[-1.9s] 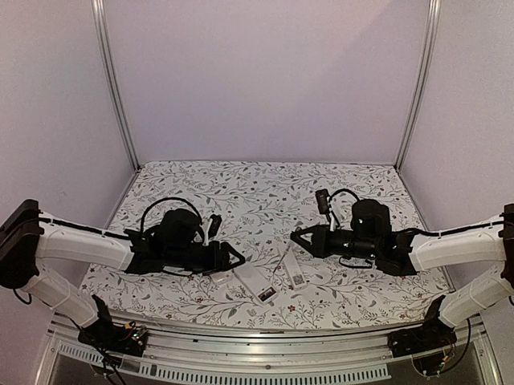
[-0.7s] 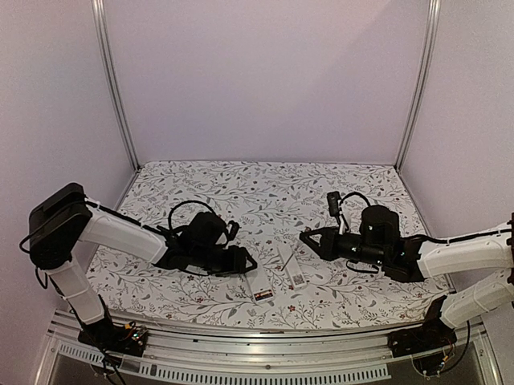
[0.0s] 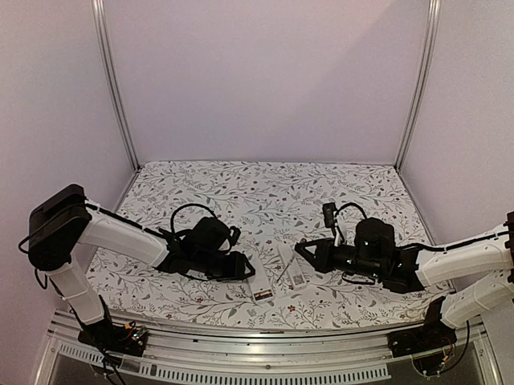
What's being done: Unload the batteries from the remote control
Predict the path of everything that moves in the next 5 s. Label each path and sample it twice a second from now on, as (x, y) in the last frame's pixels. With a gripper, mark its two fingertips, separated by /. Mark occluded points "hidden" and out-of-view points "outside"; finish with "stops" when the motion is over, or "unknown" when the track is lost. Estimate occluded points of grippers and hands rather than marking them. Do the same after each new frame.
thin clear-handled screwdriver: (290, 261) (287, 270) (282, 269) stops
robot's left gripper: (242, 273)/(254, 272) (243, 275)/(252, 274) (243, 276)/(251, 275) (244, 278)/(252, 277) (247, 282)/(255, 281) (248, 284)/(255, 282) (249, 284)/(255, 283) stops
robot's right gripper: (296, 248)/(299, 247) (291, 257)/(294, 256) (285, 256)/(288, 255) (282, 256)/(284, 255) (280, 257)/(283, 257) (279, 257)/(282, 257) (278, 257)/(281, 256) (278, 259)/(282, 258) (277, 259)/(280, 258) (280, 258)/(284, 258) (283, 259)/(287, 259)

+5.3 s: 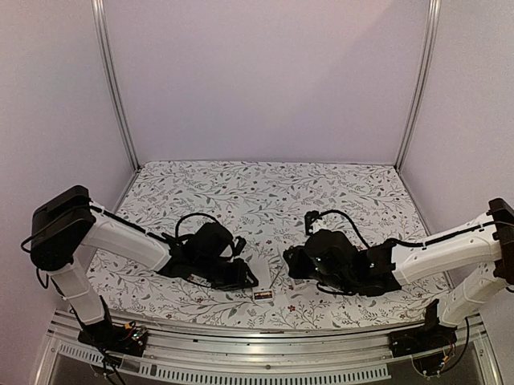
thin clear-handled screwdriver: (281, 269) (296, 250) (301, 247) (307, 242) (301, 235) (295, 230) (290, 230) (289, 230) (281, 223) (279, 225) (280, 229)
robot's left gripper: (250, 284)/(257, 283) (252, 271)/(265, 269) (263, 268)/(276, 268) (256, 249)/(273, 251) (252, 221)/(263, 230) (274, 239)/(279, 251) (283, 250)/(285, 255) (285, 249)/(285, 250) (276, 242)/(277, 242) (275, 243)/(276, 243) (266, 245)/(280, 254)
robot's right gripper: (285, 255)/(288, 255) (301, 237)/(305, 237) (307, 234)/(310, 234) (314, 229)/(317, 229) (315, 211)/(317, 211) (301, 220)/(301, 219) (292, 222)/(292, 221) (291, 223)/(292, 218) (282, 207)/(293, 209) (279, 212)/(287, 214) (279, 215)/(281, 216)

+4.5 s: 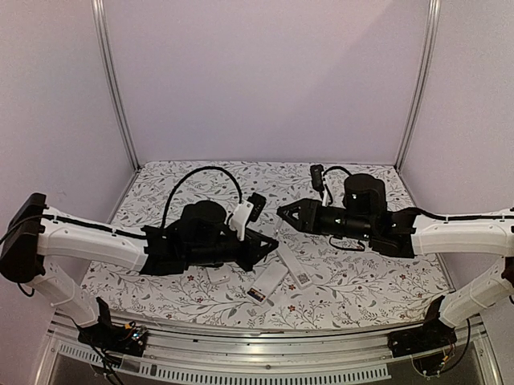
white remote with open battery compartment: (267, 282) (267, 282) (267, 282) (267, 282) (267, 281) (261, 269) (260, 265) stops
thin clear-handled screwdriver: (279, 225) (280, 229) (291, 233) (296, 235) (298, 236) (298, 236) (298, 236) (299, 236) (303, 236) stops
small white battery cover: (217, 268) (217, 268) hidden hidden hidden hidden hidden hidden (198, 261) stops
robot's left gripper: (275, 243)/(276, 243) (264, 246)/(280, 255) (245, 275)/(269, 294) (242, 279)/(267, 299) (234, 276)/(258, 294) (223, 262)/(248, 275) (215, 258)/(242, 268) (214, 253)/(240, 260) (227, 244)/(253, 249) (232, 234)/(258, 237) (244, 257)/(271, 264)
robot's right gripper: (278, 212)/(287, 214) (280, 215)/(282, 216) (296, 213)/(298, 214) (301, 216)/(304, 216) (302, 215)/(304, 216) (302, 215)/(305, 216) (303, 214)/(306, 215) (305, 215)/(308, 216) (308, 215)/(311, 216) stops

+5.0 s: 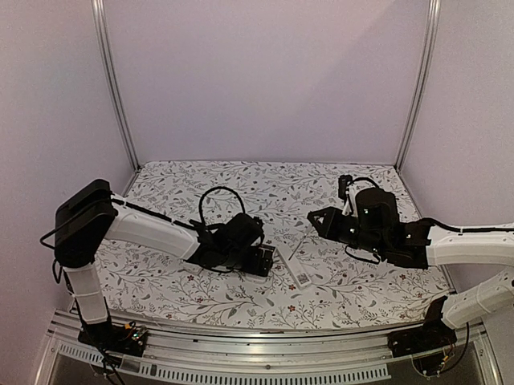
white remote with open battery compartment: (261, 263) (261, 263) hidden hidden (244, 282) stops
thin clear-handled screwdriver: (304, 237) (304, 237) (304, 237) (304, 237) (303, 236) (302, 236) (302, 235) (302, 235) (291, 229) (285, 240) (282, 251)
robot's left gripper: (244, 257)/(271, 264) (250, 257)/(276, 266) (244, 266)/(260, 273) (234, 281)/(255, 290) (244, 257)/(272, 269) (276, 239)/(293, 246) (282, 246)/(291, 250) (288, 250)/(290, 251) (283, 249)/(284, 249) (267, 257)/(267, 257) (262, 274)/(262, 274)
robot's right gripper: (310, 216)/(313, 217) (310, 216)/(313, 217) (311, 215)/(314, 216) (311, 215)/(314, 216) (310, 216)/(313, 217) (306, 217)/(308, 219) (305, 216)/(307, 218) (305, 217)/(307, 218) (298, 213)/(313, 221) (304, 210)/(318, 210) (292, 237)/(297, 233)

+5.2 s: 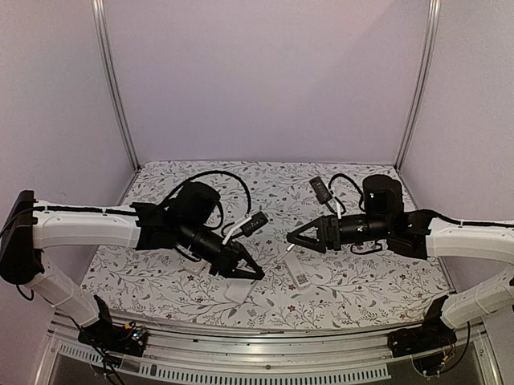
thin clear-handled screwdriver: (282, 253) (282, 253) (283, 251) (285, 250) (288, 250) (286, 249) (277, 247) (273, 246) (270, 246) stops
robot's left gripper: (262, 275)/(262, 275) (262, 273)/(262, 273) (259, 263)/(264, 272) (225, 259)/(239, 263) (225, 278)/(240, 281) (242, 289)/(256, 293) (233, 270)/(247, 270) (232, 258)/(241, 257) (234, 262)/(241, 261) stops
robot's right gripper: (288, 239)/(293, 236) (286, 242)/(288, 241) (288, 238)/(289, 238) (297, 236)/(301, 237) (298, 236)/(302, 237) (298, 237)/(301, 238) (287, 233)/(290, 233) (278, 232)/(282, 232) (273, 235)/(277, 235) stops

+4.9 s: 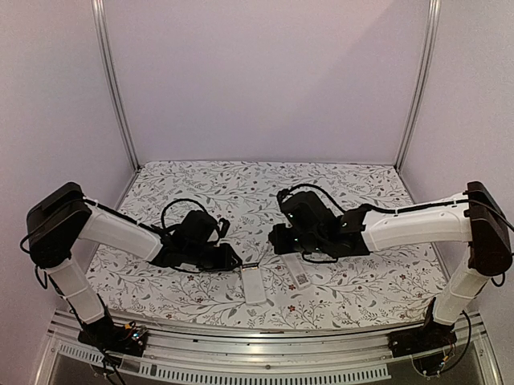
thin clear-handled screwdriver: (268, 248) (268, 247) (267, 248) (267, 248) (267, 248) (266, 247) (268, 249) (274, 252) (278, 249) (281, 246) (286, 247)
robot's left gripper: (236, 263)/(241, 262) (236, 264)/(241, 263) (238, 264)/(242, 263) (239, 263)/(243, 262) (240, 264)/(243, 264) (241, 264)/(243, 264) (241, 264)/(243, 264) (242, 264)/(243, 264) (242, 264)/(243, 264) (238, 265)/(244, 264) (238, 271)/(251, 270)
robot's right gripper: (270, 238)/(274, 237) (270, 238)/(274, 238) (269, 237)/(273, 236) (269, 239)/(273, 239) (268, 240)/(272, 239) (267, 239)/(272, 239) (269, 238)/(274, 238) (277, 241)/(281, 242) (285, 245)/(288, 246) (286, 236)/(289, 237) (297, 238)/(301, 239)

